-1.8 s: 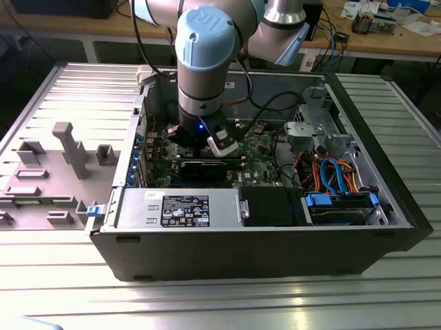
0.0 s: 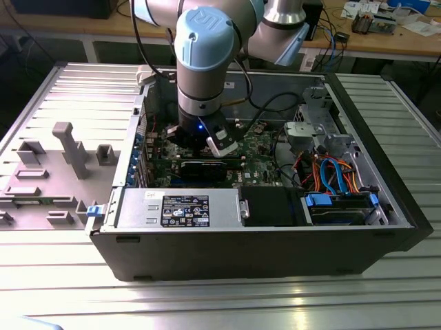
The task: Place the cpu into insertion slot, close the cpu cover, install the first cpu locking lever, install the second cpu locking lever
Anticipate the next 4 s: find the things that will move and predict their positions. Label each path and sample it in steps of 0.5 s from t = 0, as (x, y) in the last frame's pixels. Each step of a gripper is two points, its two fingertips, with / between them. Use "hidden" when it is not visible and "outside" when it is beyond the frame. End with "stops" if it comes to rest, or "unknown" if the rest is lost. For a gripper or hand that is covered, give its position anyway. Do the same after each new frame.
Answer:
gripper: (196, 154)/(196, 154) (196, 154)/(196, 154) (196, 154)/(196, 154) (196, 154)/(196, 154) (196, 153)/(196, 153) (196, 149)/(196, 149) (196, 145)/(196, 145) stops

